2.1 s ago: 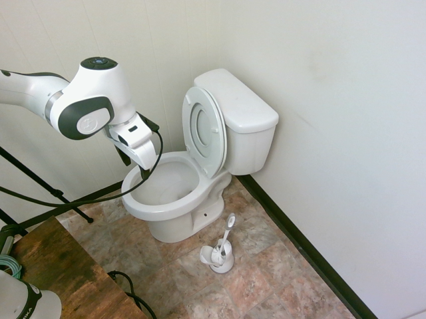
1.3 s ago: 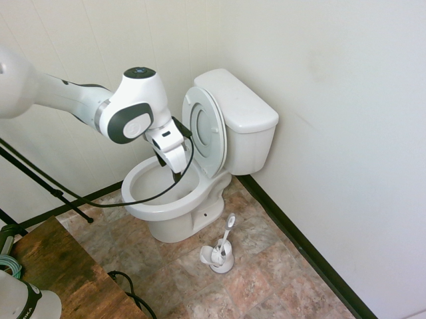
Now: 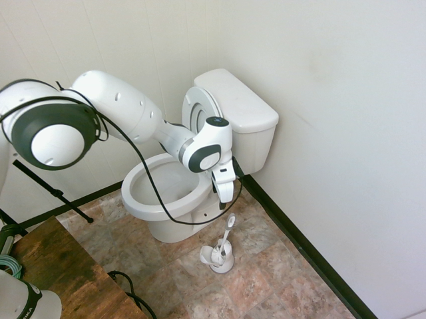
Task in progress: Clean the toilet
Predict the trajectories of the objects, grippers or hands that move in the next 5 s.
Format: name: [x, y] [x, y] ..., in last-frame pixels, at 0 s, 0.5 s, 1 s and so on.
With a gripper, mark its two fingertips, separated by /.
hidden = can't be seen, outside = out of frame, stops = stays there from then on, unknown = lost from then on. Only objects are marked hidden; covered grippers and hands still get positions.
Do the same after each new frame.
white toilet brush: [222, 241] [222, 241] [222, 241] [222, 241] [222, 241] [222, 241] [222, 242] [221, 242] [218, 242] [213, 236] [209, 219]
robot gripper: [215, 192]/[222, 209] [222, 203]/[227, 220] [227, 209]/[231, 225] [227, 212]/[231, 226] [228, 215]/[230, 226] [228, 219]/[230, 225] [229, 220]/[230, 225] [227, 222]/[228, 226] [219, 223]/[221, 227] [211, 216]/[213, 220] [202, 195]/[204, 199]

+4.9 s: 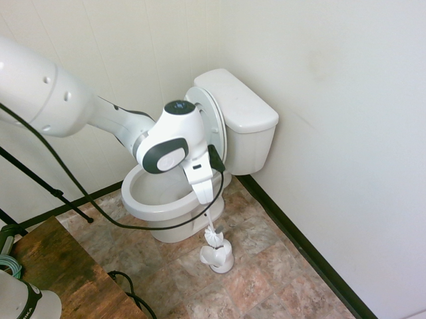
white toilet brush: [210, 224] [193, 197] [172, 174] [168, 162] [169, 163] [173, 166] [175, 167] [169, 167] [164, 173] [165, 181] [174, 187]
robot gripper: [204, 200]/[206, 204] [182, 167]/[185, 171] [157, 140]/[160, 143] [154, 131]/[156, 134] [154, 133]/[157, 136] [162, 138]/[165, 141] [163, 139]/[166, 143] [152, 141]/[155, 145] [144, 153]/[147, 156] [148, 164]/[151, 167] [160, 174]/[163, 177]

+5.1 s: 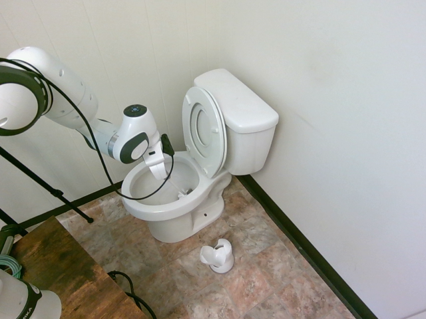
white toilet brush: [175, 187] [181, 176] [171, 165] [163, 163] [175, 169] [188, 175] [197, 192] [206, 215] [210, 229] [213, 236] [216, 239]
robot gripper: [162, 175]/[164, 179] [169, 158]/[172, 162] [159, 143]/[162, 146] [149, 135]/[152, 138] [162, 139]/[165, 143] [175, 144]/[177, 147] [188, 162]/[191, 166] [202, 188]/[204, 191] [210, 204]/[213, 208] [215, 213]/[218, 217] [218, 217]/[220, 221]

